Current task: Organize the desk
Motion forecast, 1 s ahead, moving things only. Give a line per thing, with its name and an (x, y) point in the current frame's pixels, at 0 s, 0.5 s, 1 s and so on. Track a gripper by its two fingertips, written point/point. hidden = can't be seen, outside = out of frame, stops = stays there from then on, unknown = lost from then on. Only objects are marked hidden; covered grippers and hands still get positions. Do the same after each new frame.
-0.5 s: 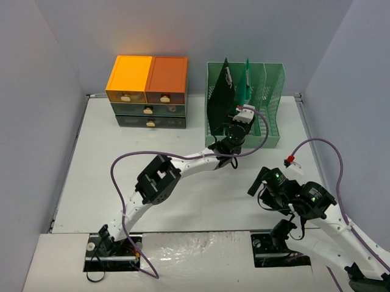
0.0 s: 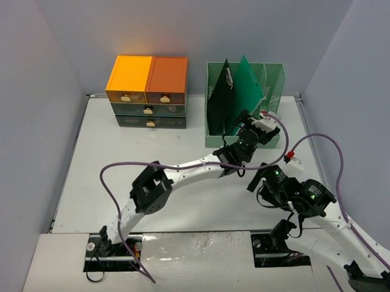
left gripper: (255, 117)/(276, 132) (224, 130)/(252, 145) (119, 169)/(160, 165)
right gripper: (263, 193)/(285, 207) (264, 184)/(296, 178) (255, 178)/(286, 167)

